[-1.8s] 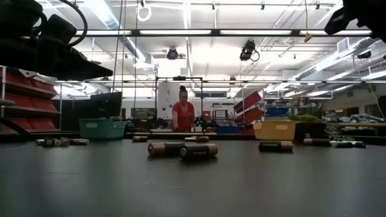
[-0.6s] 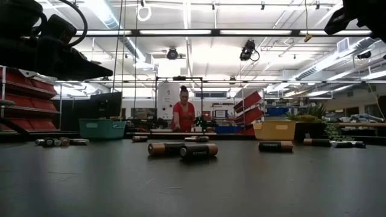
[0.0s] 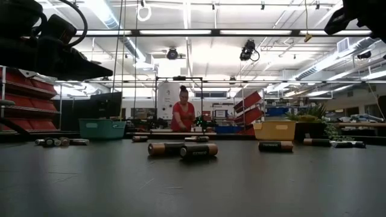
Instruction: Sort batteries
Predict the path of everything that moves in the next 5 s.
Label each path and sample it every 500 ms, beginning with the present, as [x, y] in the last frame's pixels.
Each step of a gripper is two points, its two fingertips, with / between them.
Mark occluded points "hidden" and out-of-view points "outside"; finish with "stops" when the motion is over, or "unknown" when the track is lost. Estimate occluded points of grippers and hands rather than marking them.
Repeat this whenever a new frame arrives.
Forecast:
left gripper: [112, 74]/[112, 72] [112, 74]/[112, 72] [112, 74]/[112, 72] [113, 64]/[113, 62] [113, 55]/[113, 53] [114, 46]/[113, 43] stops

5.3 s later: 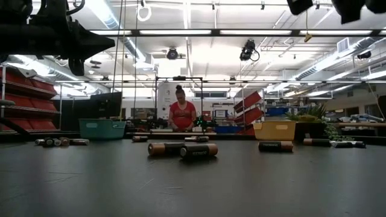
black and copper battery: [199, 151] [199, 151] [199, 151] [199, 151] [199, 151] [199, 151] [199, 151] [199, 151] [200, 149] [207, 137] [221, 100]
left gripper: [115, 45]/[114, 42] [115, 45]/[114, 42] [115, 43]/[114, 40] [116, 44]/[115, 40] [126, 56]/[126, 48] [147, 64]/[149, 56] [151, 68]/[153, 60] [156, 72]/[158, 64] [156, 70]/[158, 61] [159, 61]/[161, 52] [160, 63]/[162, 53]
right gripper: outside outside outside outside [238, 80]/[234, 78] [251, 112]/[240, 110] [226, 130]/[215, 126] [201, 148]/[189, 141] [203, 154]/[197, 147] [208, 141]/[204, 136] [222, 102]/[218, 99]

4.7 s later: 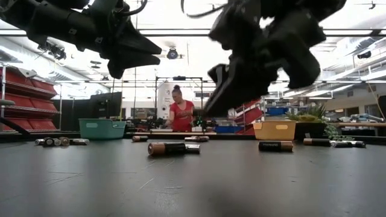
black and copper battery: [209, 112] [230, 92] hidden hidden hidden hidden hidden hidden hidden hidden hidden
left gripper: [159, 61]/[161, 51] [160, 64]/[162, 54] [160, 65]/[162, 55] [159, 66]/[162, 56] [158, 69]/[161, 60] [156, 75]/[159, 68] [154, 85]/[159, 78] [153, 94]/[159, 89] [149, 97]/[156, 92] [149, 99]/[155, 93] [150, 101]/[156, 95]
right gripper: [208, 115]/[204, 110] [231, 94]/[227, 91] [246, 100]/[242, 98] [260, 107]/[258, 105] [261, 110]/[257, 108] [248, 103]/[243, 100] [229, 80]/[226, 76] [210, 58]/[209, 53] [219, 34]/[219, 29] [252, 22]/[253, 15] [261, 14]/[260, 9]

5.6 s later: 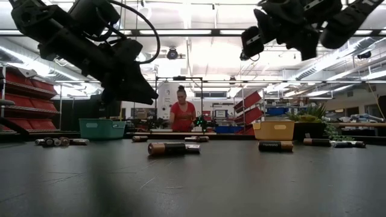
right gripper: [262, 5]/[258, 4] [234, 7]/[231, 8] [217, 7]/[215, 10] outside outside outside outside outside outside outside outside

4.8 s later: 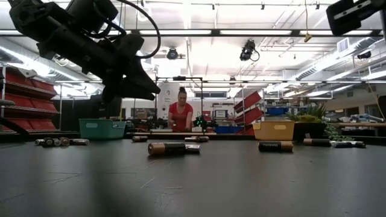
black and copper battery: [140, 139] [140, 139] [140, 139] [140, 139] [141, 139] [142, 139] [156, 105] [191, 84] [201, 76] [207, 56] [213, 49]
left gripper: [153, 99]/[159, 91] [153, 103]/[159, 96] [142, 114]/[151, 112] [140, 126]/[150, 125] [139, 136]/[146, 136] [139, 142]/[142, 140] [155, 107]/[157, 105] [192, 86]/[194, 83] [201, 77]/[202, 74] [208, 57]/[208, 54] [213, 50]/[213, 47]
right gripper: outside outside [286, 27]/[286, 25] [286, 21]/[285, 20] [284, 16]/[283, 15] [283, 14]/[282, 14] [247, 27]/[247, 24] [239, 62]/[239, 58] [222, 60]/[223, 55] [214, 49]/[216, 42] [208, 42]/[210, 37]

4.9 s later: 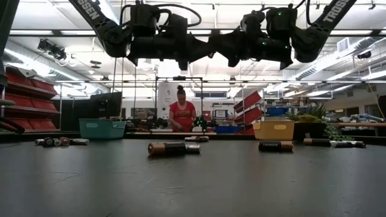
black and copper battery: [213, 49] [227, 66] [249, 94] [263, 109] [268, 112] hidden hidden hidden hidden hidden hidden
left gripper: [213, 50]/[213, 47] [210, 60]/[211, 58] [205, 77]/[206, 75] [195, 92]/[196, 90] [183, 88]/[183, 86] [176, 86]/[176, 84] [172, 103]/[174, 101] [175, 104]/[178, 101] [178, 101]/[181, 97] stops
right gripper: [209, 42]/[211, 36] [222, 61]/[222, 58] [245, 93]/[243, 91] [259, 108]/[256, 106] [264, 112]/[261, 109] [266, 109]/[260, 107] [254, 95]/[249, 93] [260, 114]/[257, 111] [277, 136]/[271, 133] [302, 140]/[296, 139] [316, 143]/[311, 140]

